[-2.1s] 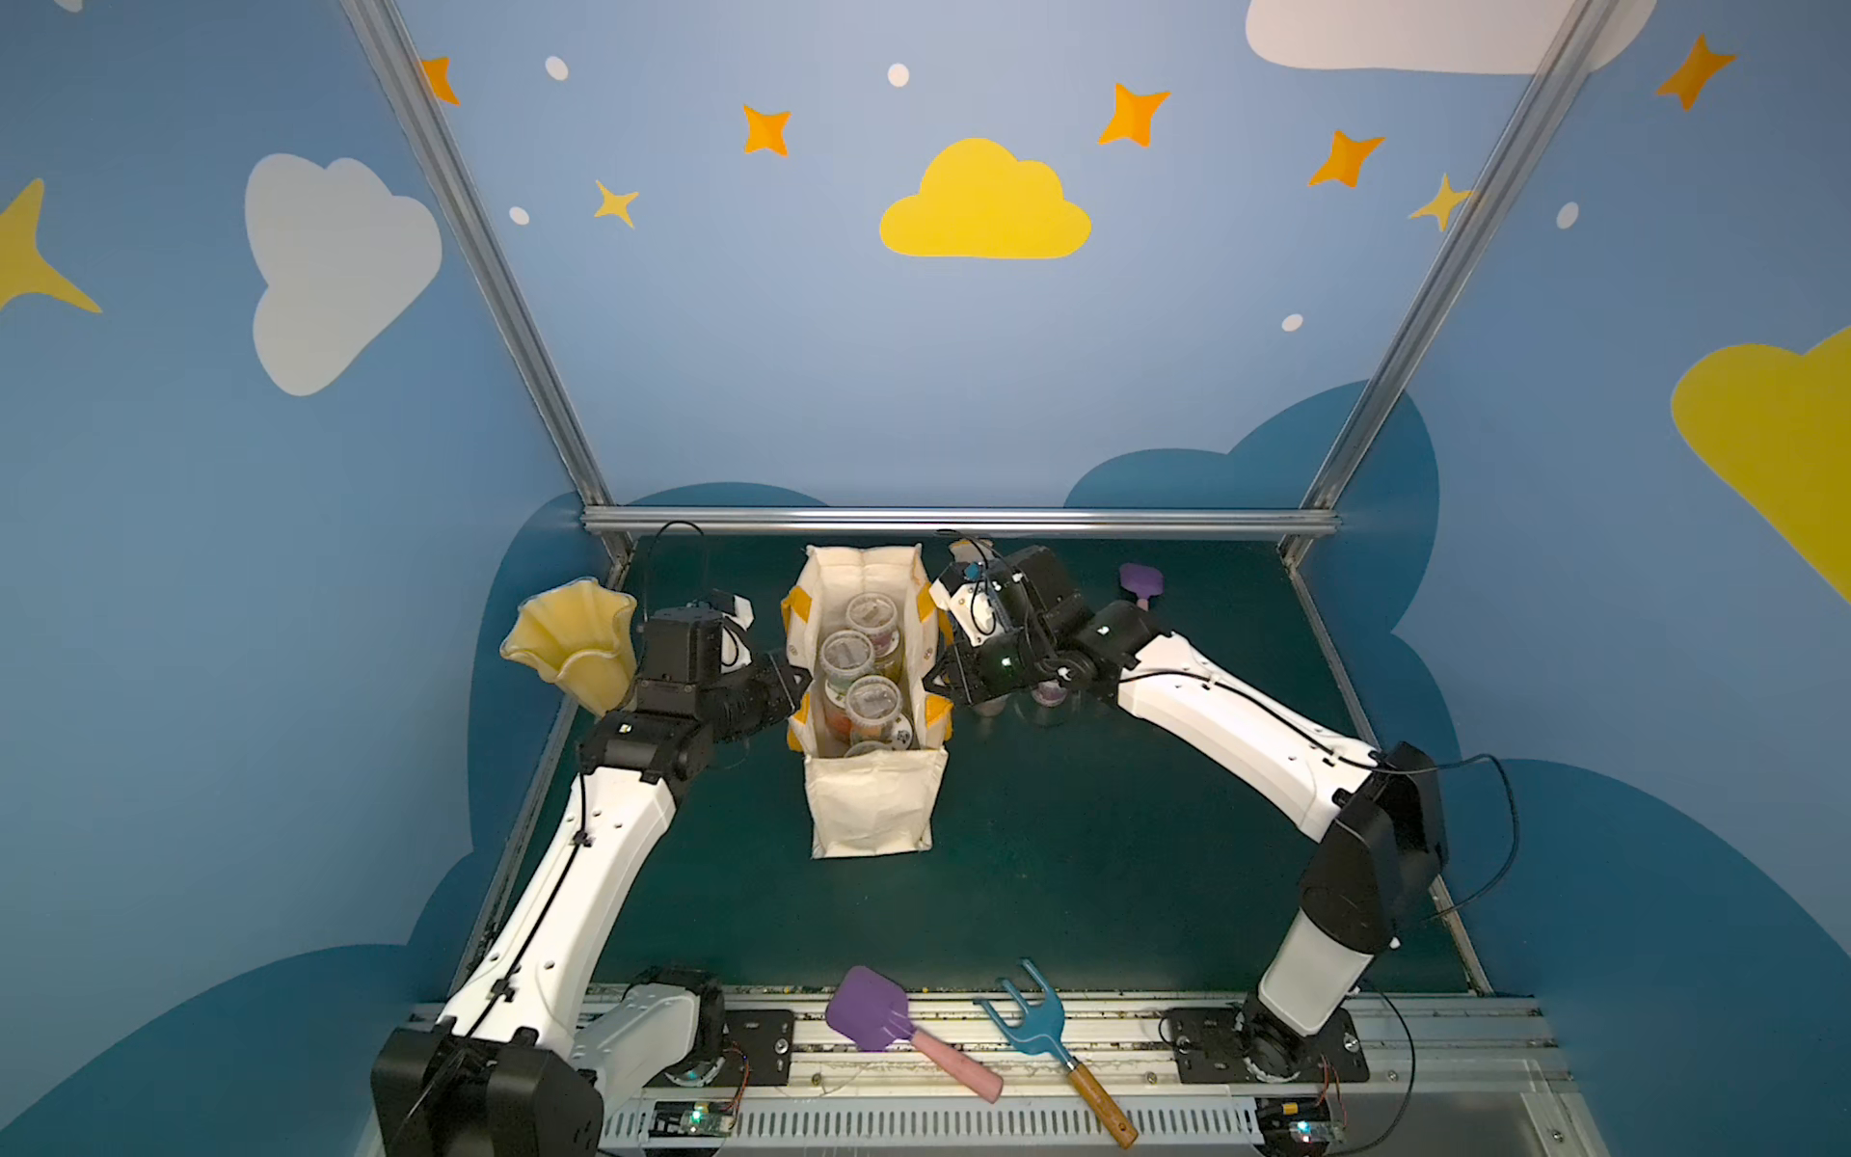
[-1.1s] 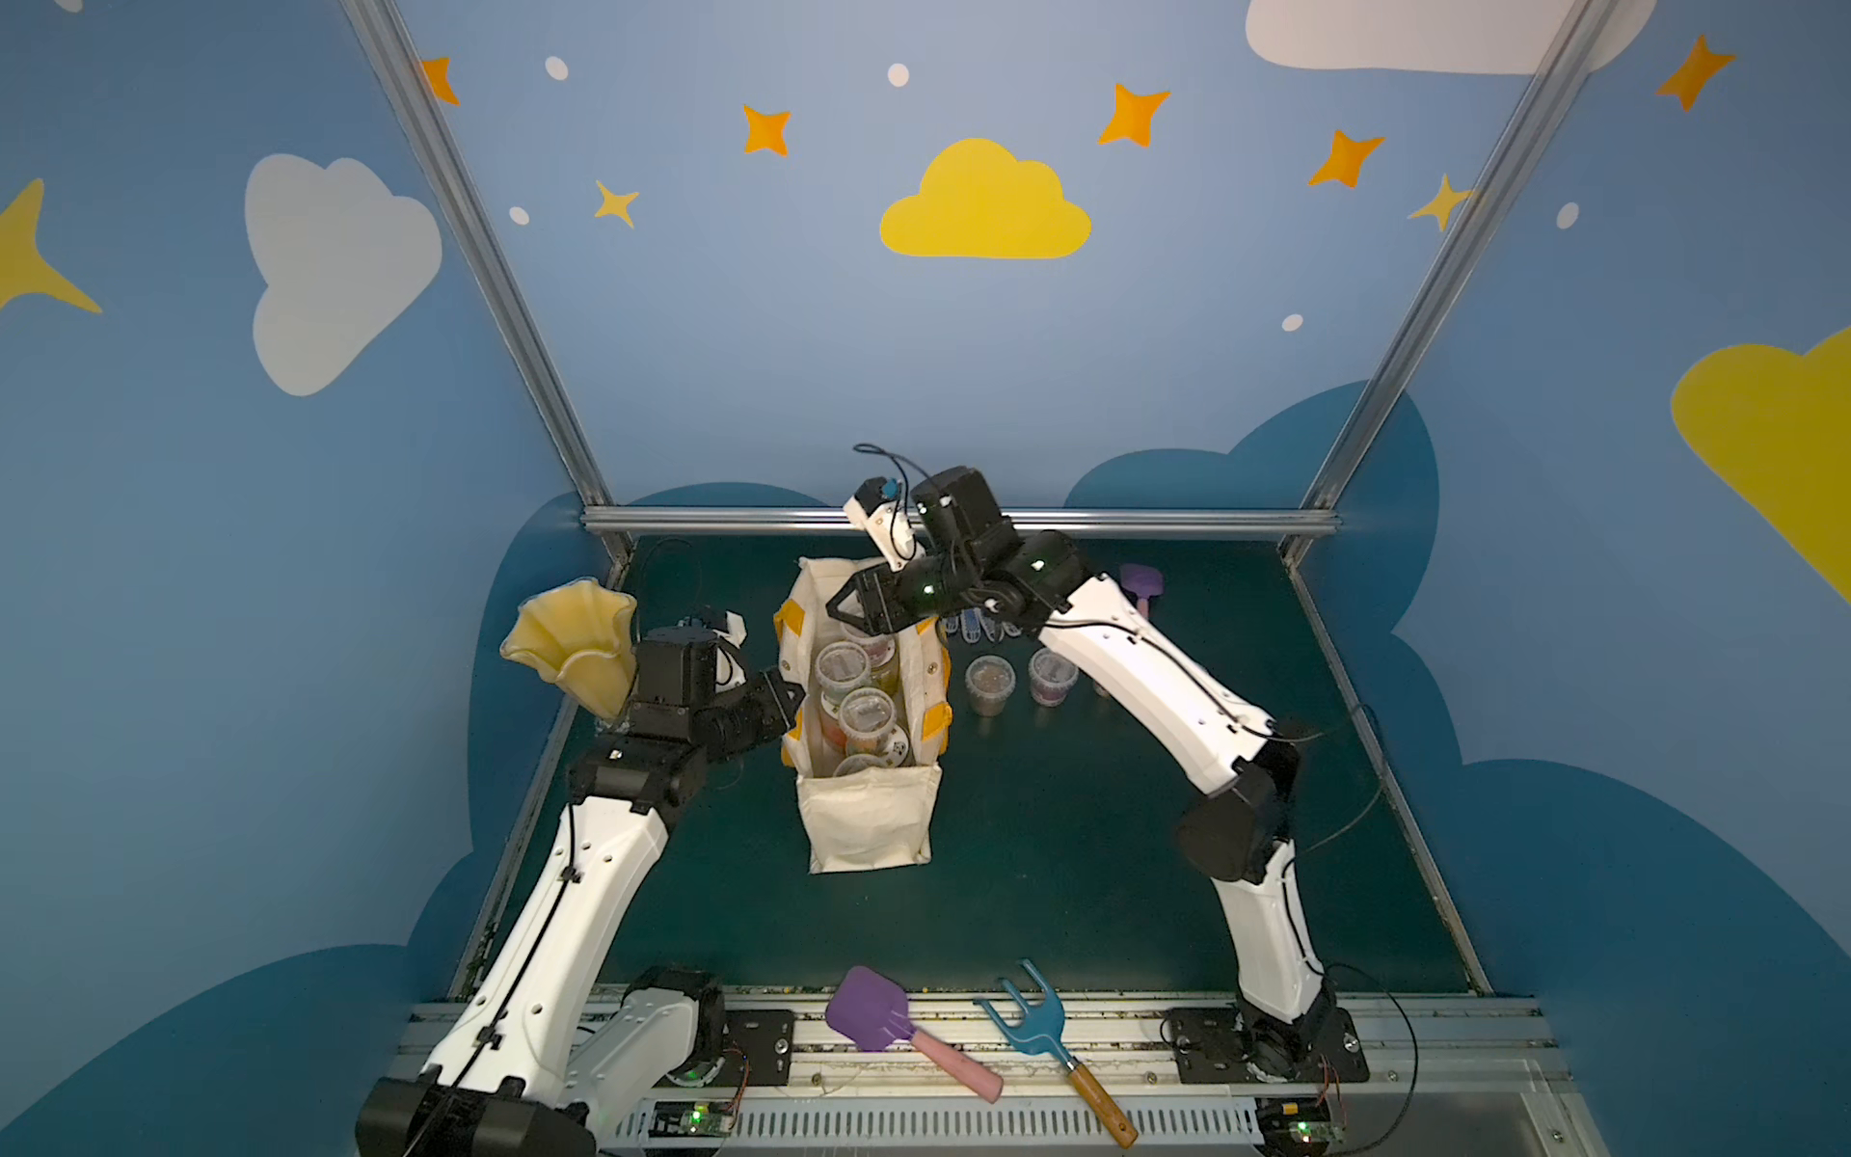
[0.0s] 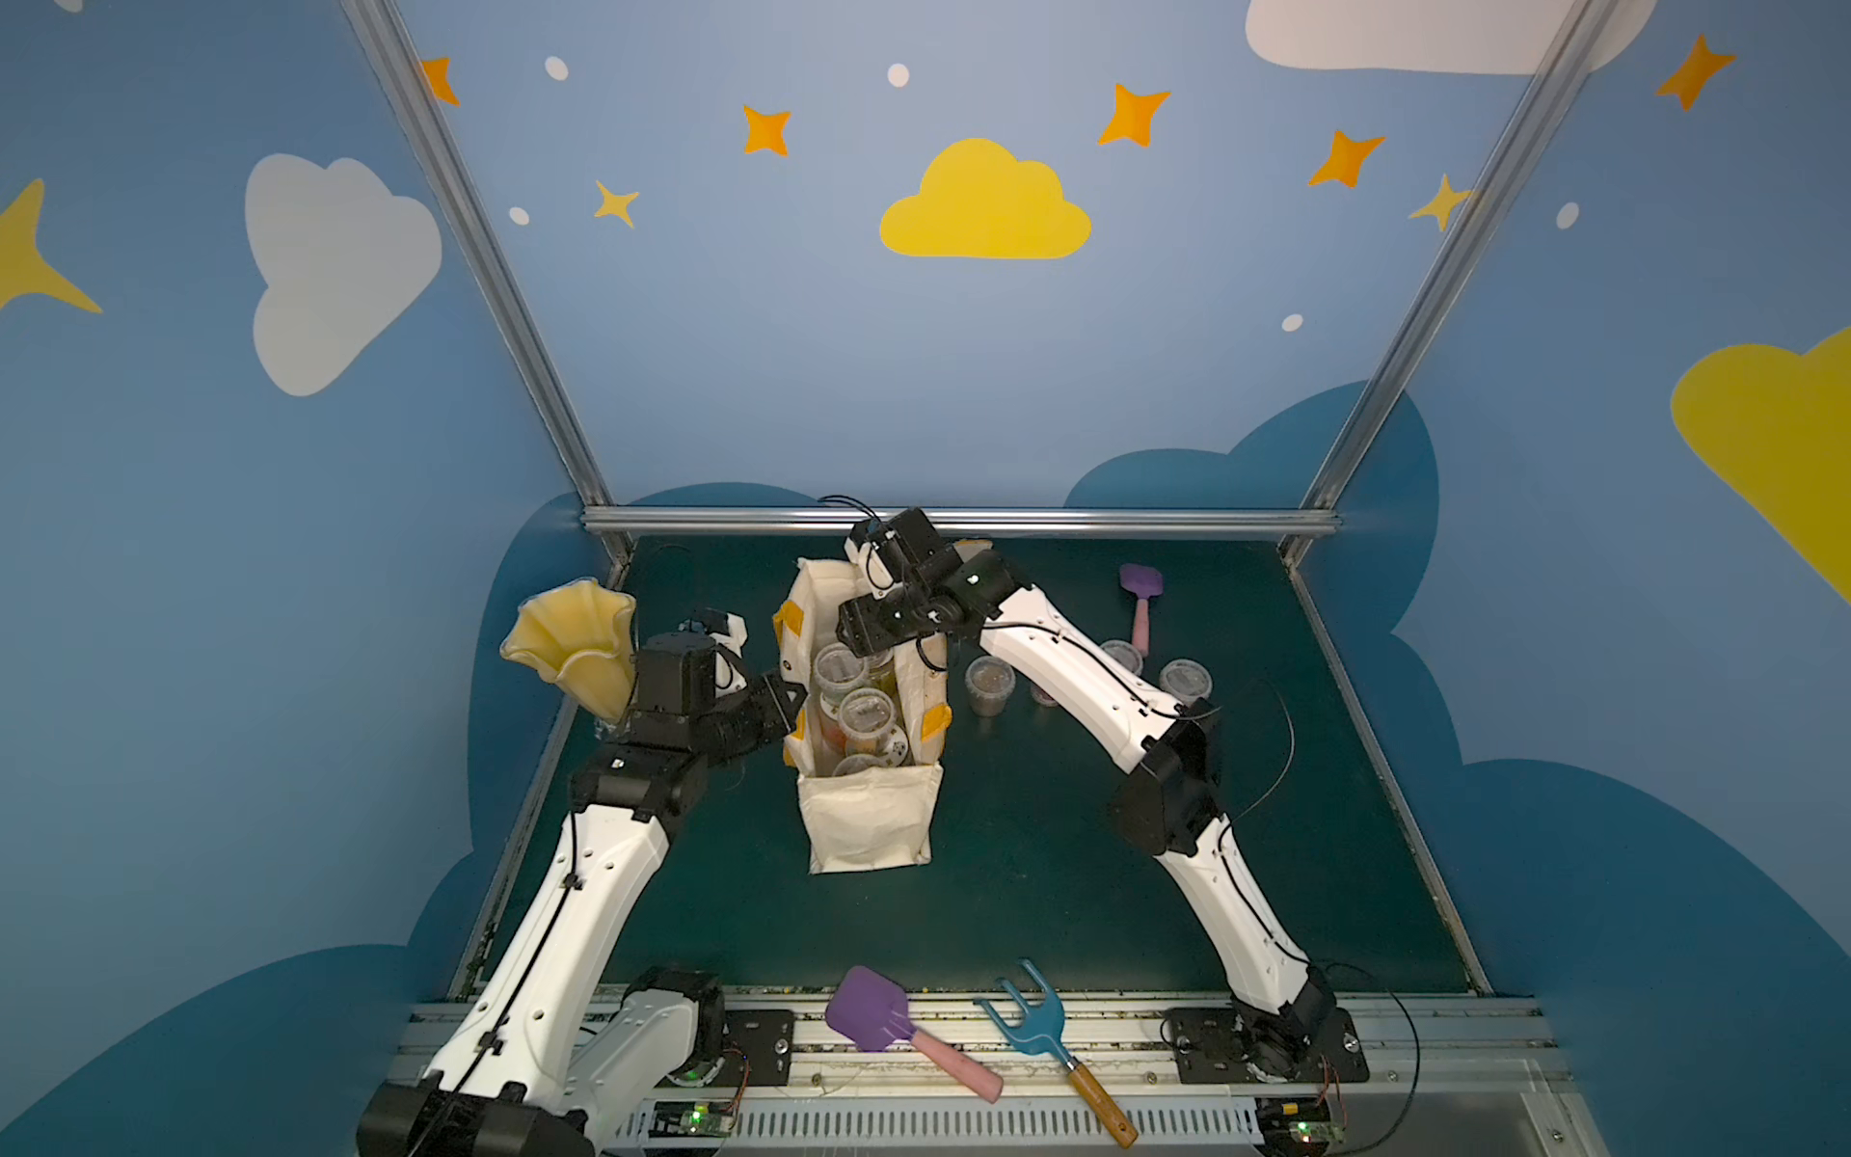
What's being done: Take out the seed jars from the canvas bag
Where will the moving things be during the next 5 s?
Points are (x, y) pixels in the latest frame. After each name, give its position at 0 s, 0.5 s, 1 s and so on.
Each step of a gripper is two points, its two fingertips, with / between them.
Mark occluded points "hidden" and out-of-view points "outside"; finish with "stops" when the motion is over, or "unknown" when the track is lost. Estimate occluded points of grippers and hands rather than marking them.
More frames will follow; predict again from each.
clear-lidded seed jar: (868, 633) (871, 633) (871, 633) (871, 633) (871, 634) (878, 628) (899, 584) (981, 572) (1043, 667) (1036, 709) (1029, 714)
right gripper: (844, 642)/(847, 610) (853, 642)/(853, 607) (850, 642)/(850, 607) (850, 642)/(848, 607) (851, 642)/(851, 607) (862, 635)/(860, 599) (891, 597)/(882, 555) (975, 589)/(966, 548) (1032, 677)/(1031, 641) (1025, 718)/(1027, 683) (1027, 708)/(1028, 668)

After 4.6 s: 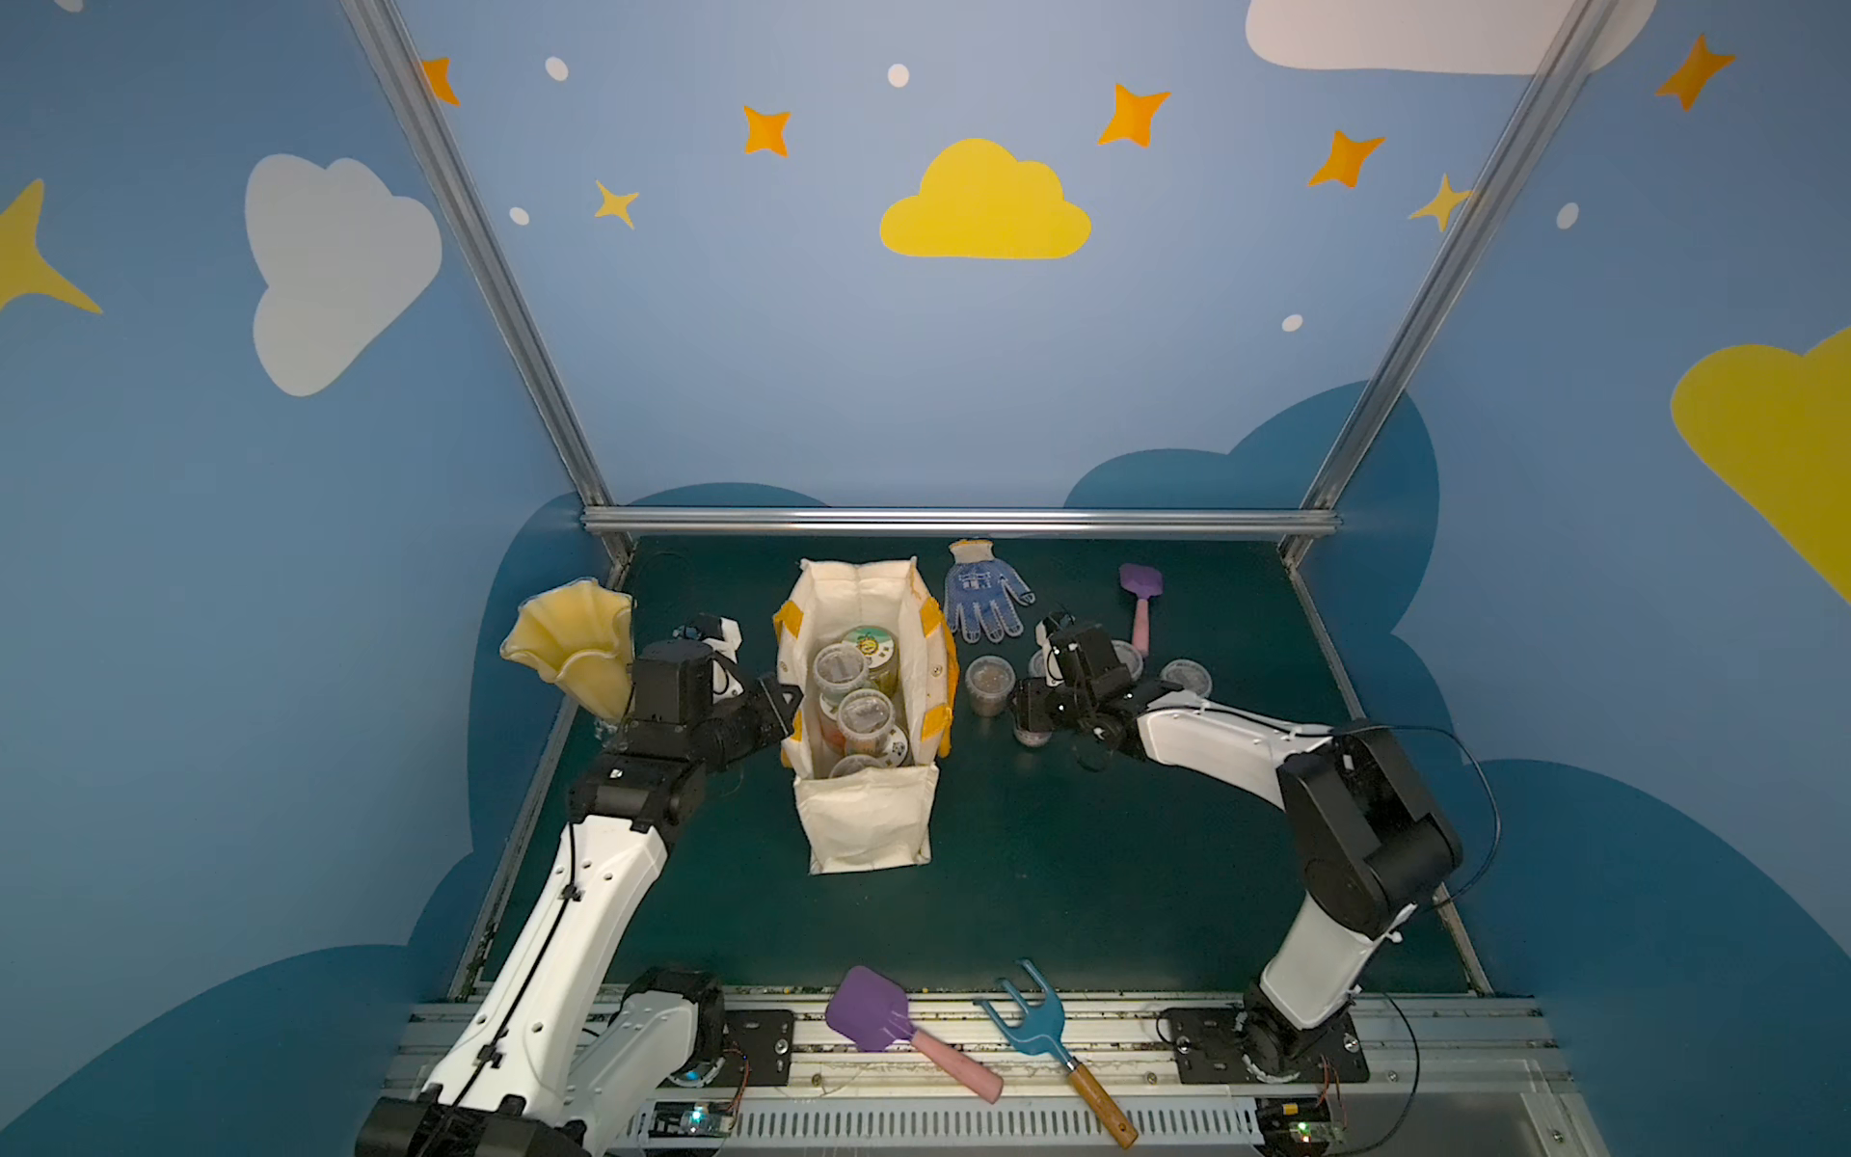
clear-lidded seed jar: (842, 674) (842, 674) (842, 674) (842, 674) (842, 674) (842, 674) (842, 674) (842, 674) (852, 653) (886, 603) (964, 602)
right gripper: (1021, 723)/(1024, 688) (1029, 704)/(1029, 663) (1012, 681)/(1002, 635) (906, 661)/(871, 617) (849, 698)/(823, 666) (841, 692)/(819, 657) (836, 694)/(819, 659) (838, 694)/(820, 659) (849, 676)/(830, 642) (883, 634)/(860, 602) (960, 637)/(938, 605)

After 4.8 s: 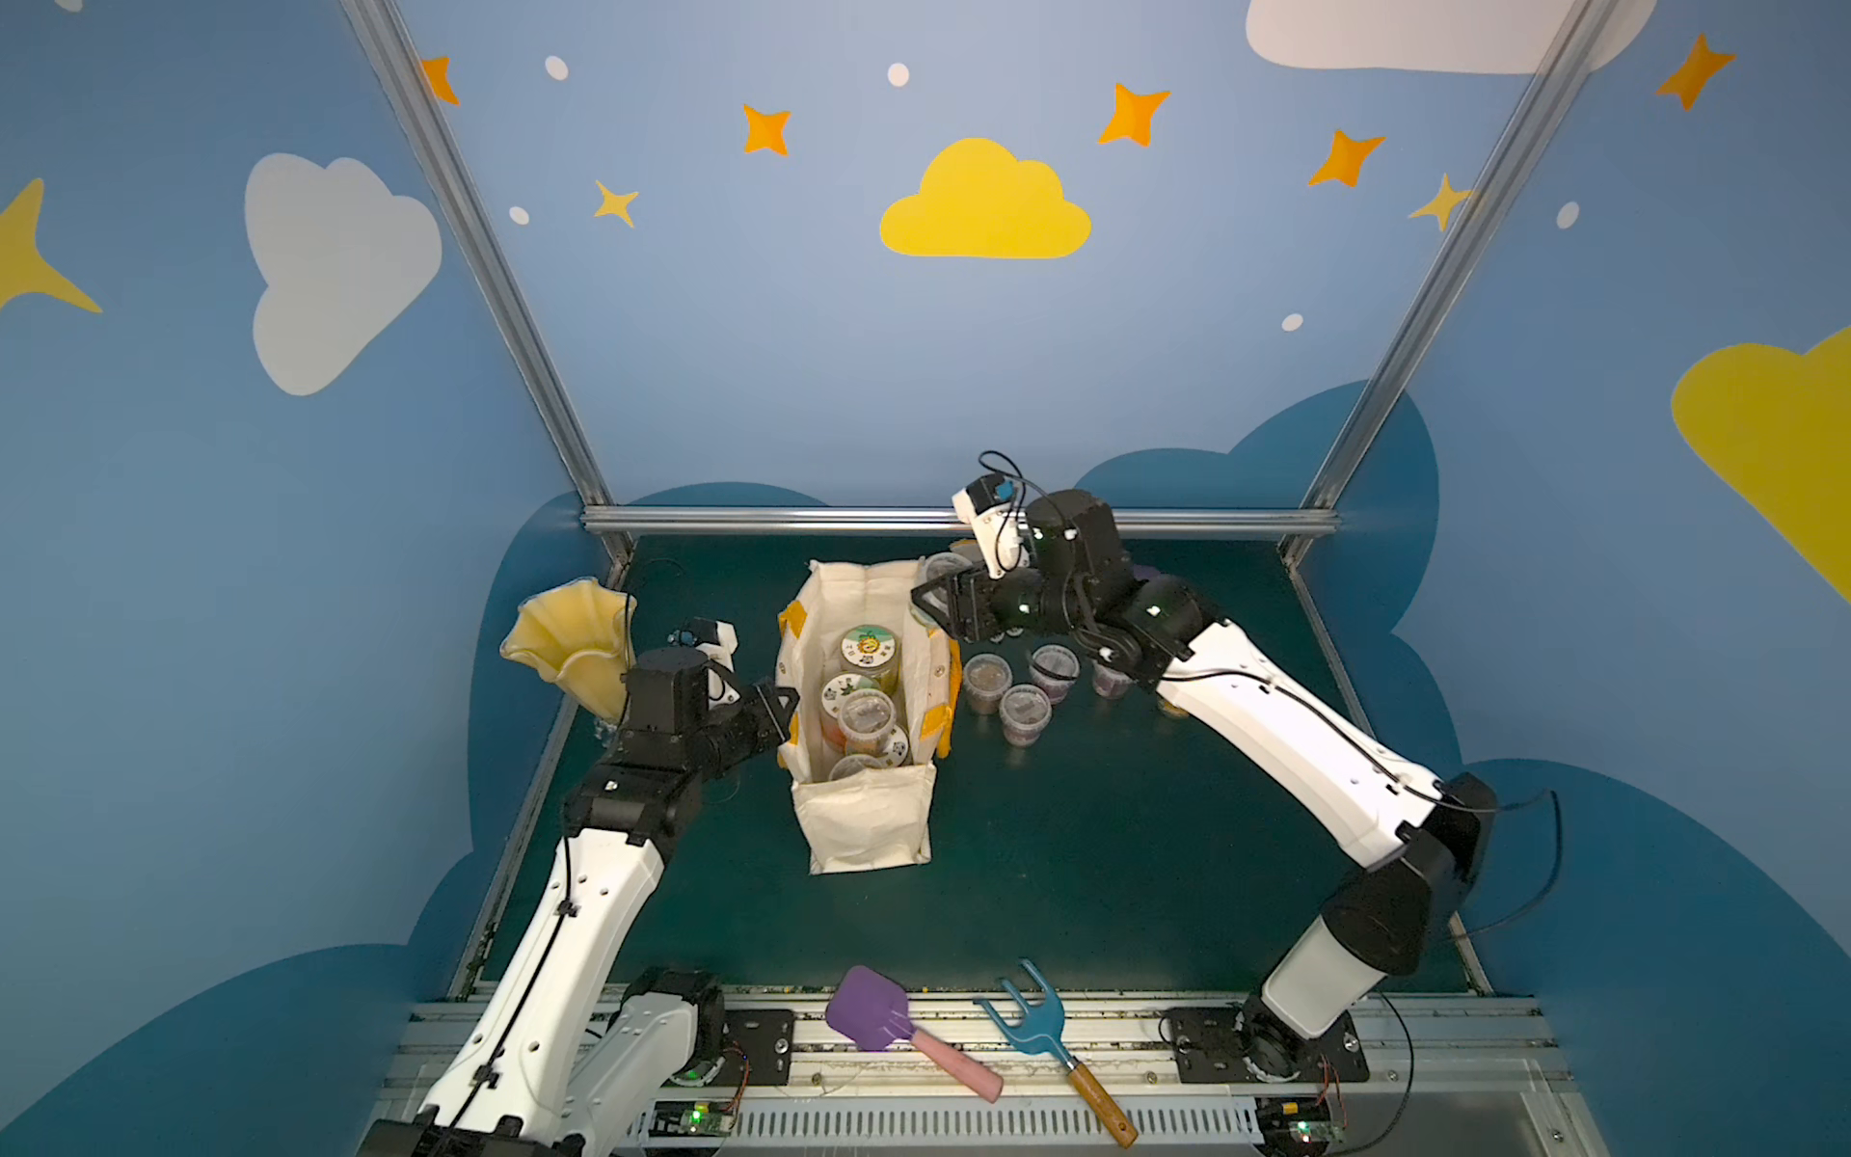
clear-lidded seed jar: (943, 584) (997, 630) (1050, 675) (1090, 712) (1085, 716) (1085, 717) hidden hidden hidden (1085, 717) (1085, 717)
left gripper: (798, 691)/(795, 703) (797, 691)/(794, 703) (796, 691)/(793, 703) (795, 691)/(792, 703) (795, 691)/(792, 703) (795, 691)/(792, 703) (798, 711)/(796, 724) (802, 736)/(801, 750) (804, 756)/(805, 771) (804, 772)/(807, 787) (806, 772)/(807, 787)
right gripper: (940, 622)/(914, 590) (990, 660)/(974, 626) (1039, 698)/(1034, 662) (1076, 729)/(1079, 691) (1068, 731)/(1074, 689) (1058, 667)/(1059, 623) (993, 688)/(983, 648) (915, 733)/(893, 699) (873, 754)/(844, 721) (869, 739)/(840, 704) (859, 745)/(832, 709)

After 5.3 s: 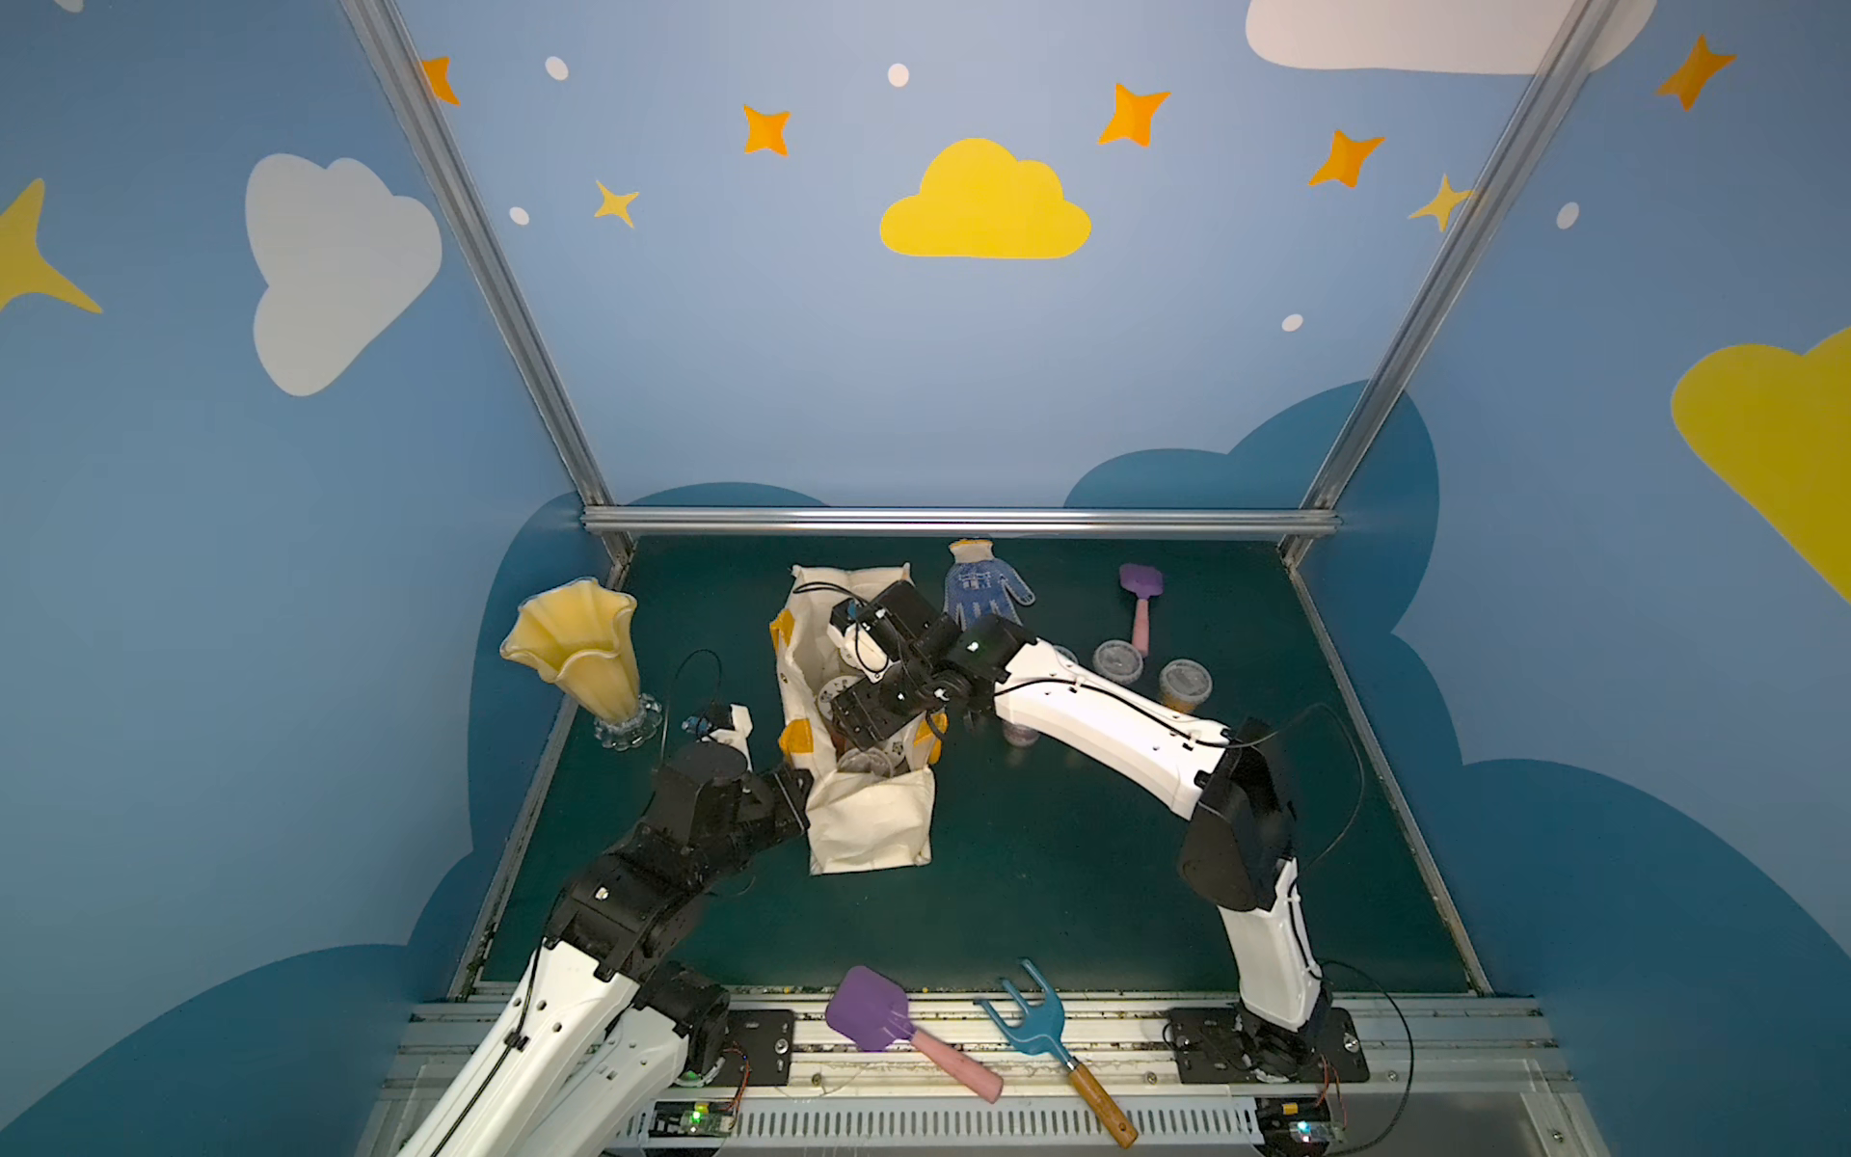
clear-lidded seed jar: (865, 720) (865, 720) (865, 717) (879, 682) (908, 635) (1035, 627) (1129, 693) (1146, 714) stops
left gripper: (807, 772)/(807, 787) (807, 772)/(807, 787) (807, 772)/(807, 787) (807, 772)/(807, 787) (807, 772)/(807, 787) (807, 772)/(807, 787) (807, 772)/(807, 787) (807, 770)/(807, 787) (813, 766)/(811, 791) (791, 723)/(797, 753) (755, 662)/(772, 694)
right gripper: (853, 749)/(827, 712) (856, 746)/(831, 708) (862, 740)/(839, 706) (876, 707)/(852, 675) (905, 665)/(879, 635) (1032, 657)/(1011, 624) (1118, 707)/(1114, 671) (1130, 723)/(1130, 686) (1121, 723)/(1119, 684) (1127, 710)/(1128, 670) (1139, 691)/(1145, 651)

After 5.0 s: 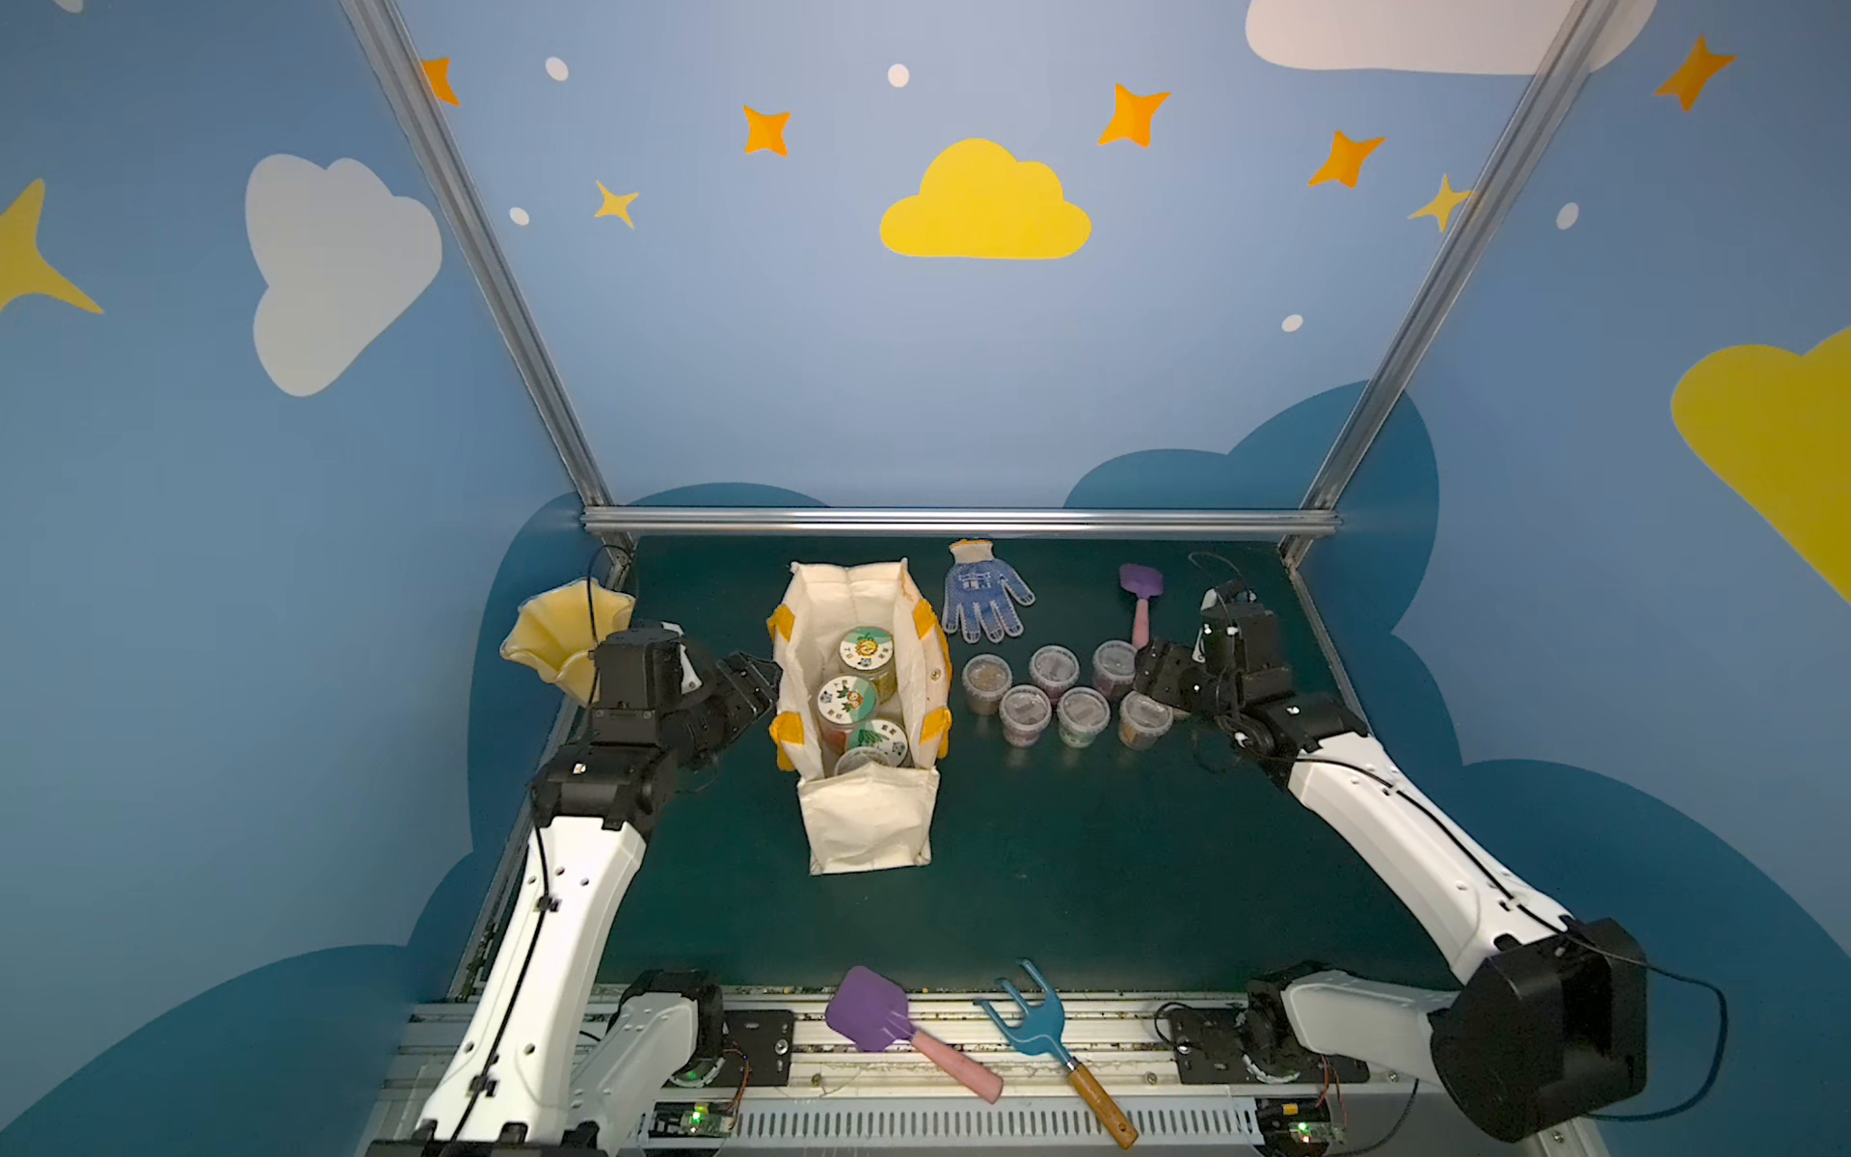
canvas bag with yellow handles: (862, 714) (862, 714) (861, 703) (862, 678) (842, 679) (846, 700) (850, 722) stops
clear-lidded seed jar: (862, 767) (862, 767) (860, 756) (845, 738) (825, 742) (829, 762) (829, 786) stops
seed jar with picture lid: (865, 657) (865, 657) (869, 646) (885, 626) (876, 623) (887, 632) (903, 650) (911, 663) stops
seed jar with picture lid: (847, 703) (847, 703) (845, 693) (842, 662) (827, 650) (839, 660) (849, 673) stops
seed jar with green picture lid: (882, 746) (882, 746) (873, 735) (851, 712) (822, 706) (825, 719) (826, 734) (821, 741) stops
left gripper: (755, 662)/(772, 694) (786, 667)/(790, 689) (796, 647)/(799, 662) (797, 596)/(800, 612) (798, 592)/(800, 606) (817, 619)/(817, 634) (829, 642)/(826, 656) (827, 657)/(824, 672) stops
right gripper: (1139, 691)/(1145, 651) (1137, 699)/(1145, 658) (1131, 699)/(1140, 657) (1108, 704)/(1106, 657) (1029, 753)/(1001, 715) (937, 794)/(910, 766) (875, 820)/(848, 795) (852, 829)/(824, 805) (822, 823)/(796, 796) stops

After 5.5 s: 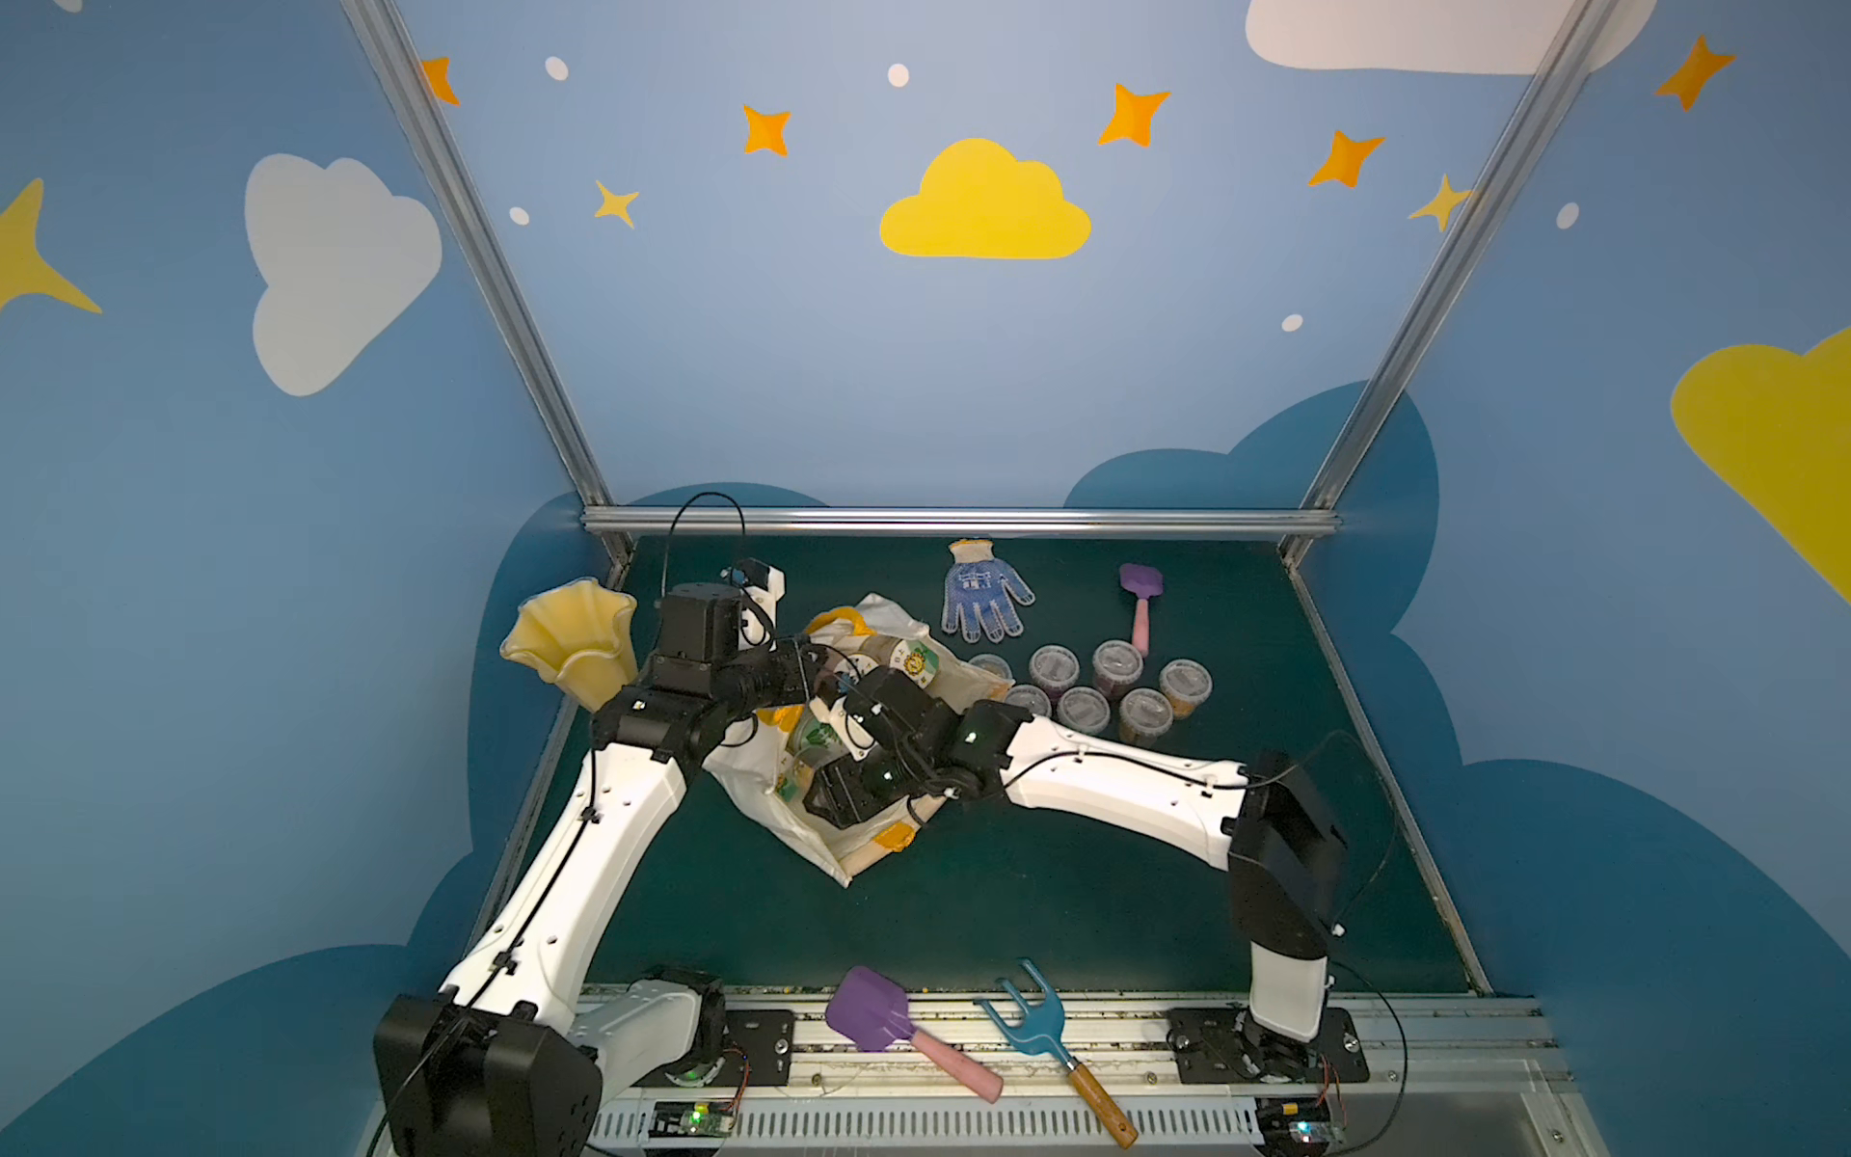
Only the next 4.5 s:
clear-lidded seed jar: (827, 795) (905, 764) (1004, 769) (1122, 824) (1152, 837) stops
right gripper: (830, 821)/(804, 795) (908, 793)/(879, 769) (1024, 810)/(998, 784) (1116, 839)/(1096, 810) (1163, 846)/(1128, 820) (1184, 835)/(1142, 802) (1119, 819)/(1086, 778) (1032, 802)/(1013, 751) (930, 788)/(916, 739) (824, 775)/(813, 729)

